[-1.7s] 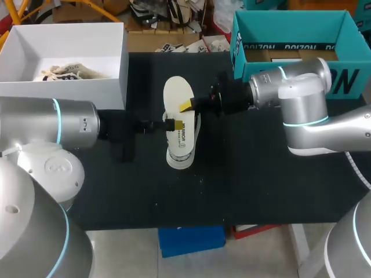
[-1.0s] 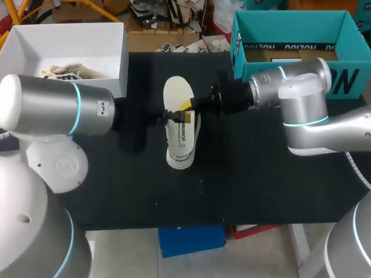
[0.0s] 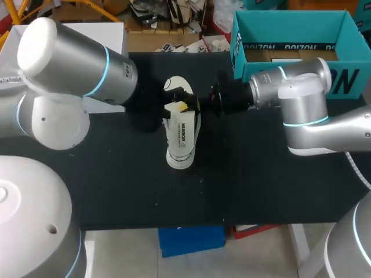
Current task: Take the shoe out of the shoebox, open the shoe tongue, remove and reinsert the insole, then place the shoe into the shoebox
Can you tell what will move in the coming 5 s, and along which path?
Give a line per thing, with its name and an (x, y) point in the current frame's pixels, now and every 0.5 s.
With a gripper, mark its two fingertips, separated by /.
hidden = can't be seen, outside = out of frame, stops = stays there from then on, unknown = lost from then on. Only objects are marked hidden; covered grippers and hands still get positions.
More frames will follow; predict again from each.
robot's left gripper: (199, 108)/(173, 116) (204, 103)/(174, 110) (198, 104)/(165, 111) (198, 108)/(164, 114) (201, 114)/(168, 119) (199, 110)/(166, 114) (197, 94)/(166, 99) (197, 74)/(167, 80) (196, 64)/(167, 70) (197, 78)/(167, 84) (195, 96)/(163, 102)

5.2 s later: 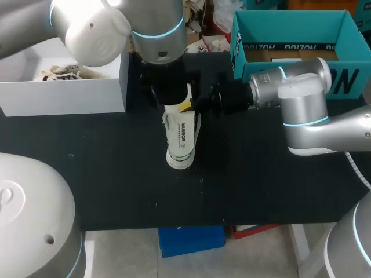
robot's left gripper: (194, 102)/(161, 107) (196, 110)/(163, 117) (179, 108)/(151, 119) (174, 106)/(150, 121) (163, 106)/(148, 128) (159, 110)/(146, 130) (149, 117)/(146, 134) (165, 119)/(165, 137) (176, 118)/(176, 127) (182, 117)/(182, 124) (185, 117)/(184, 118)

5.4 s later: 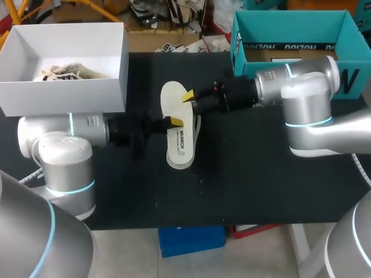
white insole: (178, 122) (161, 140) (149, 153) (141, 166) (148, 169) (158, 158) (163, 156) (169, 154) (174, 149) (176, 144) (178, 140)
robot's left gripper: (182, 124)/(182, 125) (165, 143)/(164, 144) (147, 160)/(146, 161) (145, 170)/(144, 171) (151, 174)/(150, 175) (163, 159)/(162, 160) (166, 159)/(165, 160) (174, 159)/(173, 160) (178, 153)/(176, 155) (180, 148)/(179, 150) (182, 142)/(181, 144)
robot's right gripper: (181, 100)/(185, 110) (191, 96)/(202, 114) (207, 109)/(223, 128) (218, 120)/(238, 140) stops

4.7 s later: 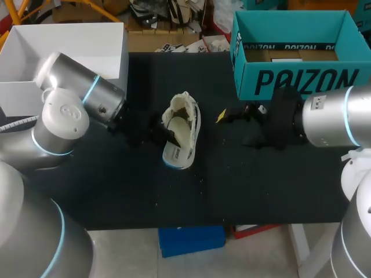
white insole: (177, 142) (179, 138) (179, 139) (179, 141) (180, 136) (181, 134) (183, 131) (184, 130) stops
robot's left gripper: (181, 146)/(180, 148) (182, 140)/(181, 141) (187, 135)/(183, 141) (187, 135)/(174, 150) (179, 147)/(178, 148) (181, 145)/(180, 147) (182, 142)/(181, 143) (185, 136)/(184, 137) (191, 131)/(181, 140) (185, 140)/(183, 142) (185, 142)/(184, 143)

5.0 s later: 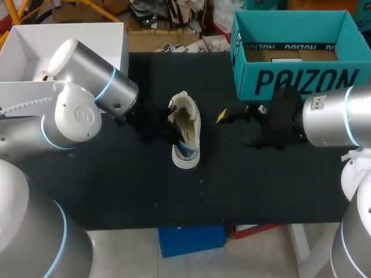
robot's left gripper: (185, 142)/(184, 143) (189, 131)/(173, 143) (178, 142)/(174, 143) (180, 147)/(180, 147) (182, 149)/(182, 149) (179, 144)/(179, 144) (179, 147)/(179, 147) (185, 151)/(185, 151) (188, 148)/(188, 148) (178, 134)/(178, 134) (163, 120)/(163, 120)

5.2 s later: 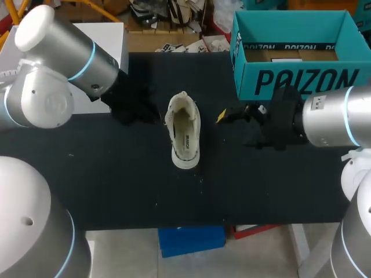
robot's left gripper: (160, 119)/(158, 120) (153, 104)/(153, 104) (163, 91)/(163, 91) (184, 95)/(184, 95) (186, 117)/(186, 117) (176, 114)/(176, 115) (167, 105)/(151, 117) (170, 102)/(147, 119) (171, 106)/(148, 121) (173, 113)/(152, 123) (182, 111)/(157, 122)

